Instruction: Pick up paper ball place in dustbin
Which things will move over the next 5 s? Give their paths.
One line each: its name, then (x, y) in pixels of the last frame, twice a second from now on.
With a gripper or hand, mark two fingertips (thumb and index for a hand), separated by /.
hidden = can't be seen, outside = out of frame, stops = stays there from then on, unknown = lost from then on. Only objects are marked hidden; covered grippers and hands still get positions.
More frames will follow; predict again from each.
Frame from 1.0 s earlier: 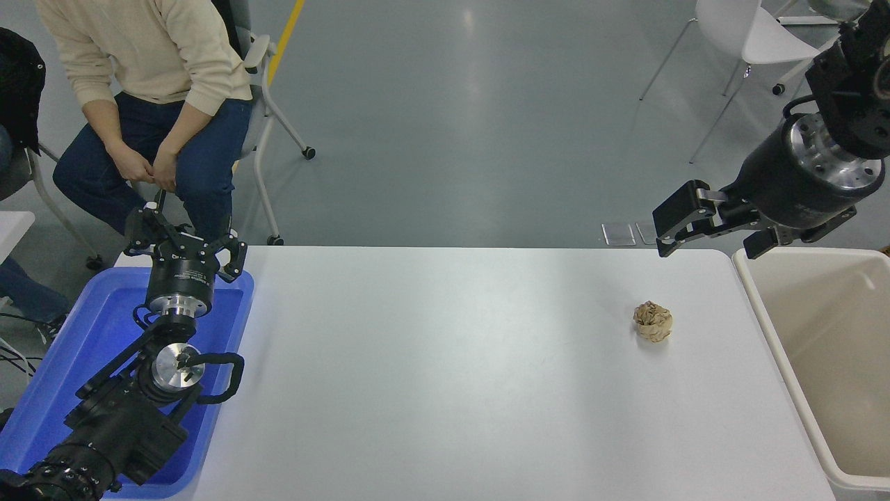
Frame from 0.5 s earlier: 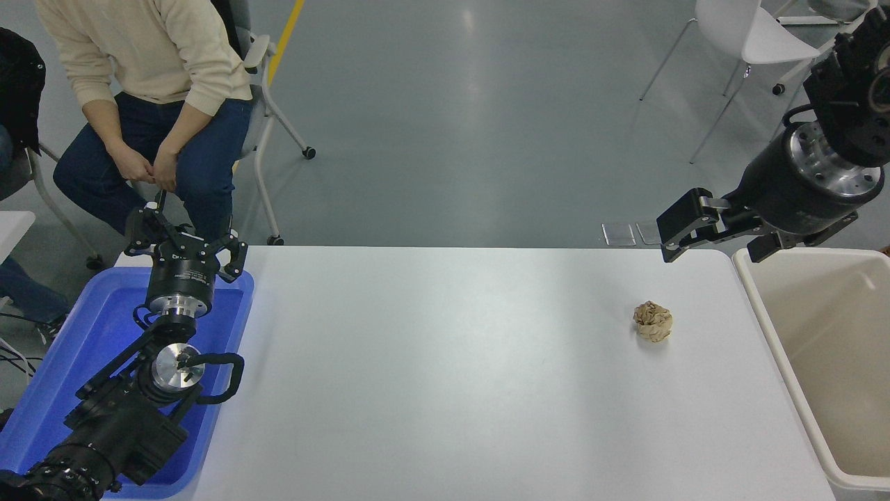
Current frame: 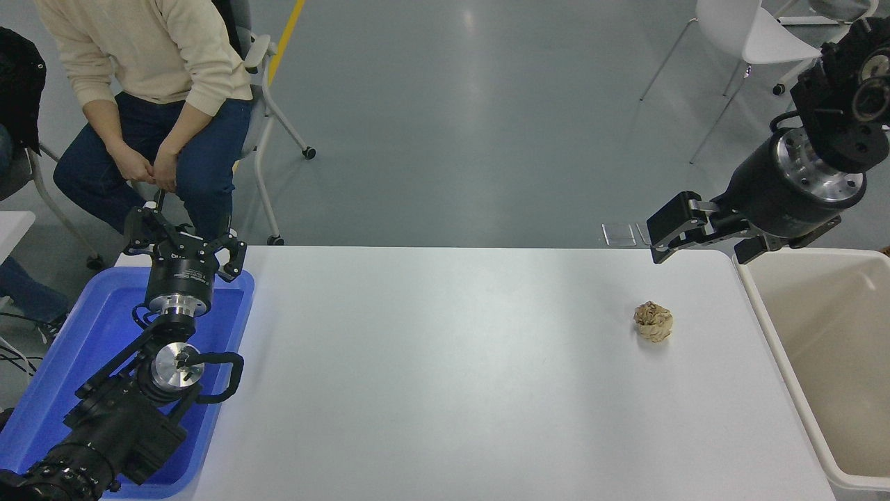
crumpled brown paper ball: (654, 321) (654, 321) (654, 321) (654, 321) (654, 321) (654, 321) (653, 321) (651, 320) (648, 316) (649, 284) (685, 248)
robot's right gripper: (660, 253)/(738, 254) (634, 280)/(710, 281) (628, 291)/(702, 288) (638, 264)/(699, 254) (639, 282)/(694, 278) (637, 294)/(689, 297) (638, 309)/(689, 314) (640, 320)/(671, 324) (648, 319)/(656, 321) (643, 295)/(653, 296) (692, 243)/(706, 239)

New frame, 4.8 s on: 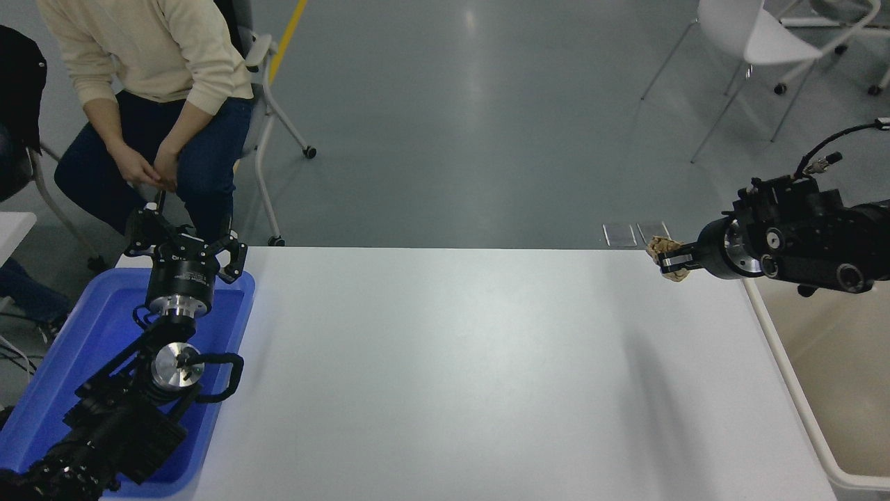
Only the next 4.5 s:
crumpled brown paper ball: (669, 259) (711, 230) (772, 228) hidden hidden (840, 360) hidden hidden hidden hidden
left hand: (159, 177)/(163, 186) (159, 177)/(161, 186) (160, 182)/(154, 192) (162, 182)/(156, 193) (173, 191)/(158, 200) (174, 195)/(160, 205) (156, 190)/(147, 202) (152, 180)/(149, 193) (153, 171)/(156, 185) (153, 171)/(156, 185)
right hand: (156, 177)/(167, 191) (156, 177)/(167, 191) (73, 11)/(50, 14) (67, 5)/(50, 3) (65, 6)/(44, 4) outside (135, 199)/(142, 209) (142, 185)/(150, 198) (150, 170)/(159, 186) (150, 170)/(159, 186)
robot's right gripper: (667, 261)/(680, 258) (716, 227)/(734, 222) (778, 226)/(800, 221) outside outside (866, 337)/(882, 346) (832, 345)/(887, 383) (796, 283)/(843, 320) (706, 171)/(706, 225) (638, 141)/(596, 188)

